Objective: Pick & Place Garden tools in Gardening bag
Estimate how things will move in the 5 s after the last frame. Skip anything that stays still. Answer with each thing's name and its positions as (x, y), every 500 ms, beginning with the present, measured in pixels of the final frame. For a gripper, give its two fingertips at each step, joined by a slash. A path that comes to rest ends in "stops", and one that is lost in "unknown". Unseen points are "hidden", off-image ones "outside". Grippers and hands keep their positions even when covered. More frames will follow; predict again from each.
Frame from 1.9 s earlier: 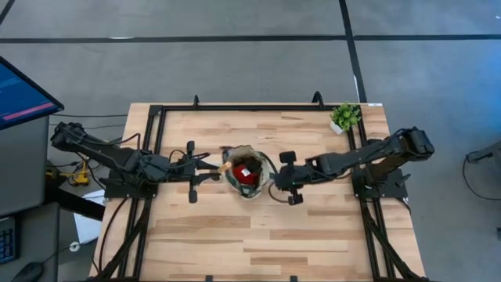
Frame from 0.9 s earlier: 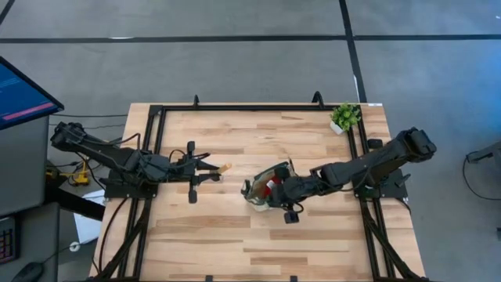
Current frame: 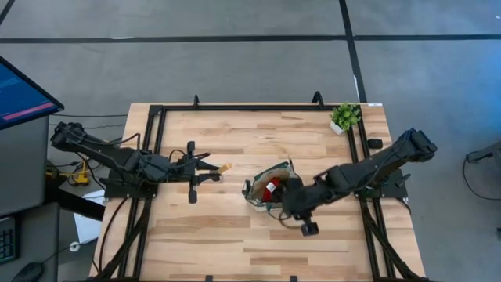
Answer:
green and beige gardening bag: (270, 186) (271, 186) (263, 183) (255, 181) (245, 170) (238, 157) (234, 154) stops
wooden-handled garden trowel: (214, 173) (214, 173) (214, 173) (214, 173) (214, 173) (214, 173) (214, 173) (214, 173) (221, 175) (229, 176) (232, 171)
robot's left gripper: (221, 169)/(221, 172) (221, 169)/(221, 172) (221, 169)/(221, 172) (221, 169)/(221, 171) (221, 169)/(221, 172) (221, 169)/(221, 172) (221, 169)/(221, 172) (221, 169)/(221, 172) (224, 172)/(224, 174) (230, 175)/(230, 177) (232, 170)/(233, 172)
robot's right gripper: (287, 216)/(287, 214) (290, 222)/(290, 222) (287, 214)/(287, 214) (263, 214)/(263, 214) (248, 190)/(248, 190) (241, 173)/(241, 173) (233, 178)/(233, 178) (248, 184)/(248, 184) (262, 174)/(262, 174) (263, 183)/(263, 183) (257, 170)/(257, 168)

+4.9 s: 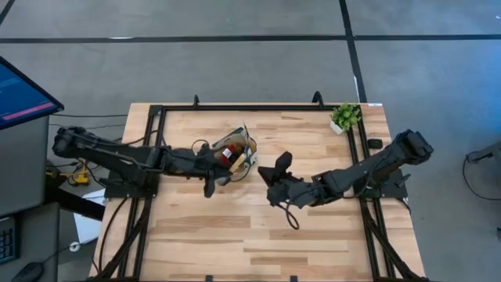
wooden-handled garden trowel: (232, 170) (233, 175) (233, 183) (233, 189) (233, 190) (230, 188) (233, 184) (241, 182) (246, 180) (247, 178) (250, 180)
robot's left gripper: (232, 170)/(232, 171) (233, 175)/(234, 176) (235, 180)/(235, 181) (234, 189)/(234, 190) (239, 193)/(239, 194) (239, 192)/(239, 194) (240, 181)/(239, 185) (231, 170)/(229, 175) (224, 175)/(222, 180) (234, 167)/(234, 172) (239, 167)/(238, 171)
robot's right gripper: (259, 169)/(259, 167) (253, 172)/(252, 167) (244, 179)/(243, 174) (247, 182)/(244, 176) (244, 183)/(242, 179) (245, 181)/(244, 179) (246, 177)/(245, 175) (253, 176)/(252, 173) (256, 179)/(256, 176) (259, 182)/(259, 178) (263, 183)/(263, 180)

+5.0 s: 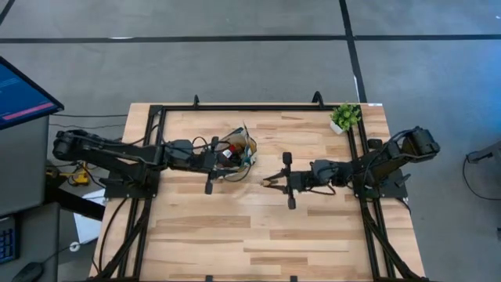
wooden-handled garden trowel: (250, 180) (251, 180) (251, 179) (251, 178) (251, 178) (251, 177) (251, 177) (246, 174) (235, 167) (227, 167) (226, 164)
robot's left gripper: (239, 167)/(238, 171) (241, 167)/(241, 172) (248, 175)/(246, 185) (254, 171)/(251, 185) (256, 170)/(255, 180) (257, 171)/(256, 177) (256, 174)/(256, 174) (256, 173)/(256, 173) (244, 165)/(244, 165) (232, 165)/(232, 165) (228, 157)/(228, 157)
robot's right gripper: (263, 183)/(263, 180) (263, 184)/(263, 181) (263, 183)/(262, 179) (262, 181)/(262, 177) (262, 180)/(262, 177) (262, 180)/(262, 176) (262, 179)/(262, 176) (263, 182)/(262, 173) (271, 187)/(270, 172) (275, 179)/(275, 173) (275, 176)/(275, 176)

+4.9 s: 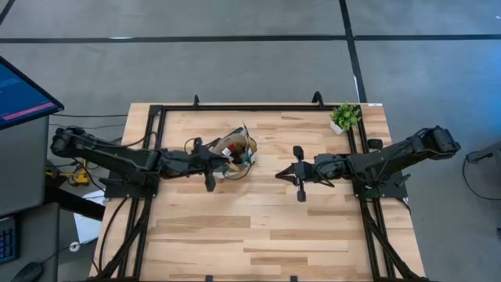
robot's left gripper: (229, 159)/(229, 159) (228, 159)/(228, 159) (238, 163)/(238, 163) (239, 161)/(239, 161) (238, 161)/(238, 161) (236, 155)/(237, 158) (227, 141)/(231, 152) (227, 145)/(229, 151) (224, 161)/(224, 161) (227, 161)/(227, 161) (202, 144)/(202, 144)
robot's right gripper: (275, 176)/(275, 176) (275, 176)/(275, 176) (275, 176)/(275, 176) (275, 176)/(275, 176) (275, 176)/(275, 176) (275, 176)/(275, 176) (275, 176)/(275, 176) (275, 176)/(275, 176) (275, 178)/(275, 178) (294, 165)/(294, 165) (314, 157)/(314, 157)

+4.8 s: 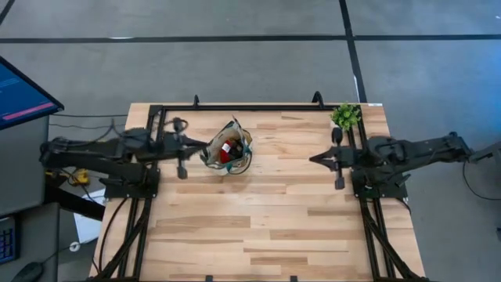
robot's left gripper: (212, 145)/(212, 145) (196, 144)/(196, 144) (172, 139)/(172, 139) (168, 140)/(168, 140) (170, 142)/(170, 142) (186, 150)/(186, 151) (191, 153)/(191, 154) (191, 153)/(191, 153) (194, 158)/(194, 158) (201, 165)/(201, 165) (201, 165)/(201, 165)
robot's right gripper: (309, 159)/(309, 159) (320, 154)/(320, 154) (330, 152)/(330, 152) (344, 145)/(344, 145) (349, 144)/(349, 144) (324, 160)/(324, 160) (316, 171)/(316, 171) (317, 182)/(317, 182) stops

